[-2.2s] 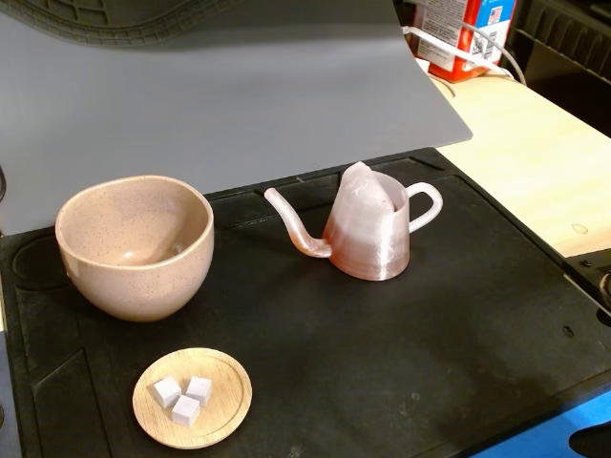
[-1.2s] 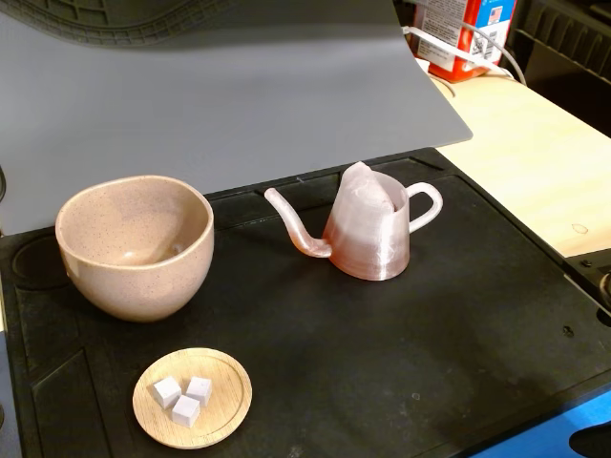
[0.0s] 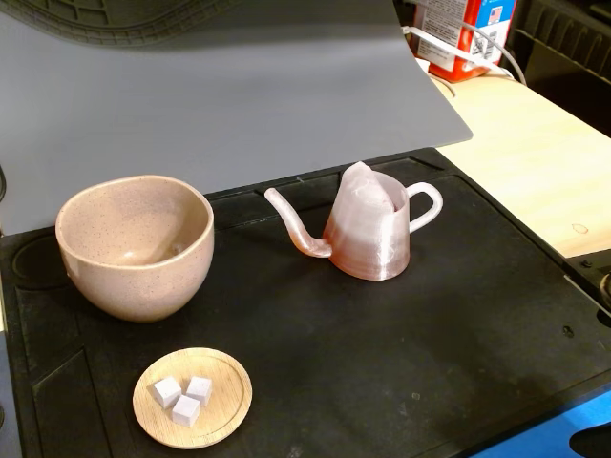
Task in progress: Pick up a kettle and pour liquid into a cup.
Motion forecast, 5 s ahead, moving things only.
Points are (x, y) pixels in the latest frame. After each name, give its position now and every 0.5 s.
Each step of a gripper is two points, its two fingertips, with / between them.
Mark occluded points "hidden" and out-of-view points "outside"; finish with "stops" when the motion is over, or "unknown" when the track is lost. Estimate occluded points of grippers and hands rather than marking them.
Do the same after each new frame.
gripper: (602, 447)/(601, 447) (528, 314)/(527, 314) (485, 217)/(484, 217) (450, 203)/(434, 210) (449, 160)/(430, 171) (419, 184)/(391, 203) (429, 177)/(401, 193) (416, 176)/(388, 193) (414, 165)/(385, 181) (414, 165)/(388, 180) (426, 165)/(424, 166)

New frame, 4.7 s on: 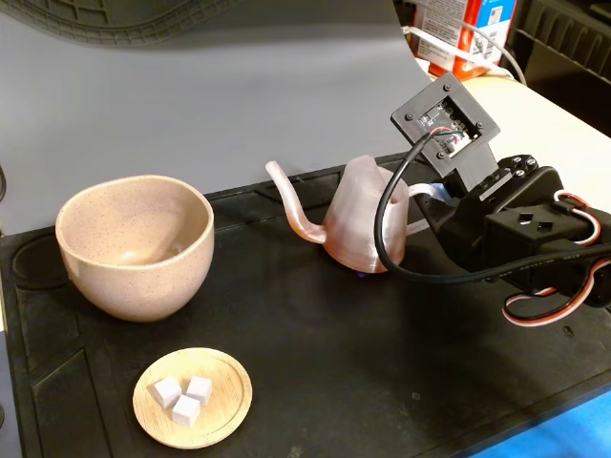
translucent pink kettle: (362, 216) (358, 217) (293, 168) (295, 145) (294, 135) (295, 140) (295, 145) (296, 147) (315, 135) (347, 178) (356, 217)
gripper: (427, 165)/(424, 166) (420, 161)/(417, 163) (366, 109)/(363, 110) (368, 86)/(366, 88) (360, 42)/(357, 44) (335, 25)/(333, 29) (333, 24)/(332, 28) (332, 6)/(331, 10) (384, 49)/(382, 51) (422, 117)/(420, 118) (416, 155)/(414, 156)

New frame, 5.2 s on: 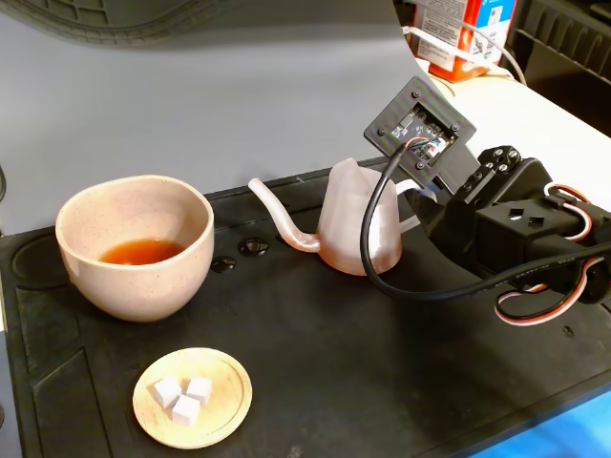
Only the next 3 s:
gripper: (415, 155)/(414, 156) (403, 160)/(382, 177) (449, 148)/(435, 159) outside (597, 115)/(596, 115) (581, 387)/(580, 388) (605, 445)/(604, 446)

